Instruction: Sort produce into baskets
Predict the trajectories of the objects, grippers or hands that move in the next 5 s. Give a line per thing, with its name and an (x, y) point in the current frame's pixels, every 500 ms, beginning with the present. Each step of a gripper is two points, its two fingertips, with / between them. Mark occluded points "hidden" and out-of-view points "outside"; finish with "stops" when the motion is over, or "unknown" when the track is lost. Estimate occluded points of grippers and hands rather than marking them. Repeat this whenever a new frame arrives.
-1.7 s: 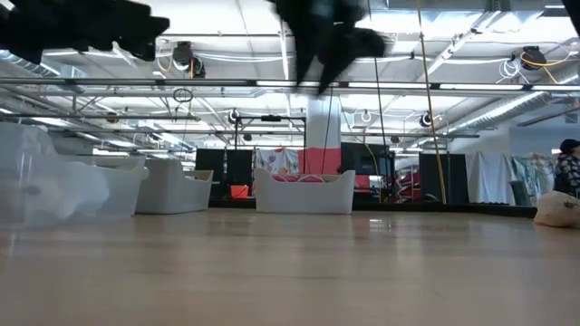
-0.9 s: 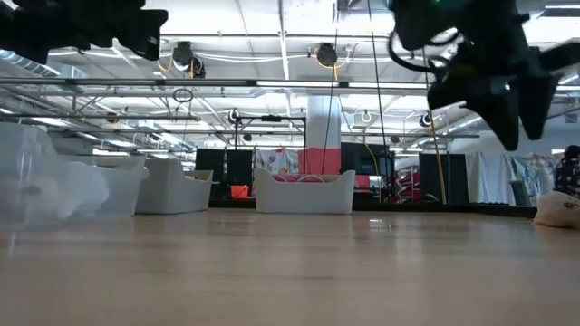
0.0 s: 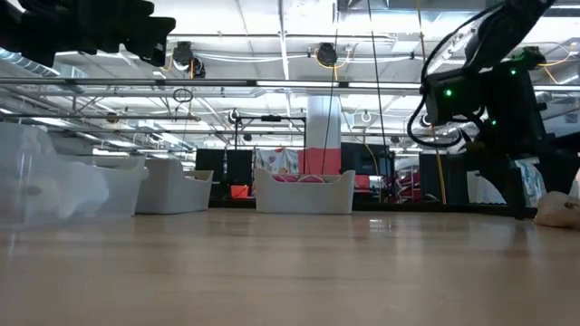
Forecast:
beige potato with dark mark: (560, 210) (461, 159) (362, 107) (264, 56) (199, 86) (135, 115) (71, 145) (40, 196) stops
robot's left gripper: (173, 21)/(153, 8) (173, 22)/(153, 8) (173, 22)/(153, 8) (169, 23)/(146, 7) (177, 42)/(154, 27) (175, 53)/(171, 46) (166, 63)/(167, 58) (167, 63)/(167, 59) (168, 81)/(168, 76) (169, 74)/(164, 66) (165, 73)/(158, 63)
robot's right gripper: (528, 219)/(564, 213) (536, 229)/(546, 228) (378, 154)/(379, 154) (259, 37)/(260, 37) (164, 34)/(164, 34) (71, 74)/(72, 75) (68, 116)/(71, 117) (78, 125)/(92, 131) (107, 115)/(130, 121) (302, 9)/(318, 38) outside

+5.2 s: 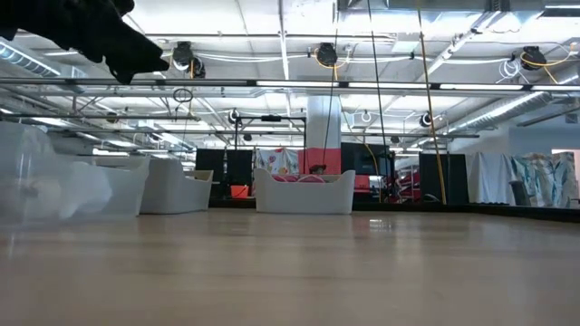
beige potato with dark mark: (42, 196) (42, 196) (42, 196) (42, 196) (42, 196) (42, 196) (42, 196) (42, 196) (42, 196) (42, 196) (27, 195)
beige potato: hidden hidden hidden hidden hidden hidden hidden hidden (236, 117) (159, 120) (53, 121)
robot's left gripper: (169, 68)/(162, 57) (173, 44)/(160, 22) (169, 21)/outside (169, 21)/outside (169, 21)/outside (170, 22)/outside (172, 23)/outside (174, 26)/(157, 2) (176, 28)/(159, 6) (191, 29)/(191, 21) (197, 36)/(196, 24)
robot's right gripper: outside outside outside outside outside outside outside outside (243, 127)/(246, 124) (145, 92)/(151, 93) (31, 85)/(44, 87)

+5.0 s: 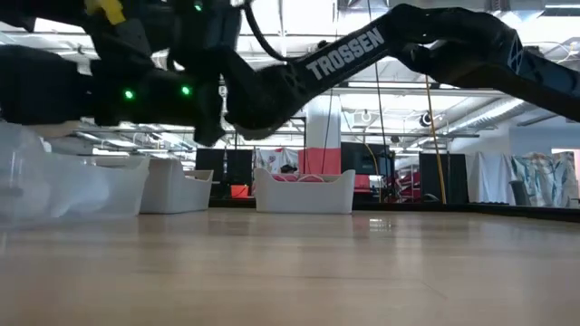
beige potato with dark mark: (27, 195) (16, 198) stops
clear plastic bin: (65, 183) (78, 186) (74, 185) (70, 185) stops
robot's left gripper: (197, 36)/(196, 24) (193, 30)/(191, 15) (181, 40)/(178, 25) (182, 65)/(179, 53) (186, 78)/(183, 67) (185, 50)/(179, 33) (167, 30)/(152, 8) (167, 44)/(154, 23) (162, 43)/(149, 22) (160, 58)/(149, 37) (161, 56)/(150, 34)
robot's right gripper: (31, 85)/(44, 87) (4, 46)/(55, 59) (145, 138)/(167, 136) (157, 188)/(158, 188) (169, 180)/(169, 180) (293, 81)/(293, 81) (361, 50)/(361, 50) (397, 71)/(397, 71) (411, 69)/(411, 69) (438, 74)/(438, 74) (464, 73)/(464, 73)

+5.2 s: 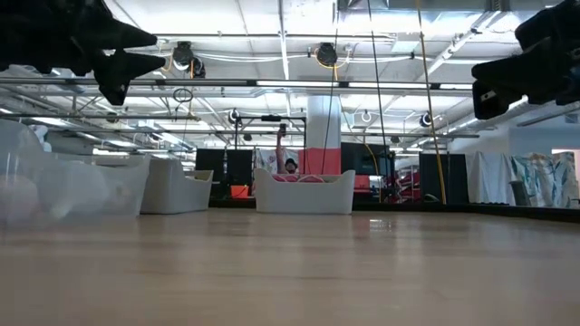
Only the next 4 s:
robot's left gripper: (164, 59)/(155, 39) (164, 78)/(157, 60) stops

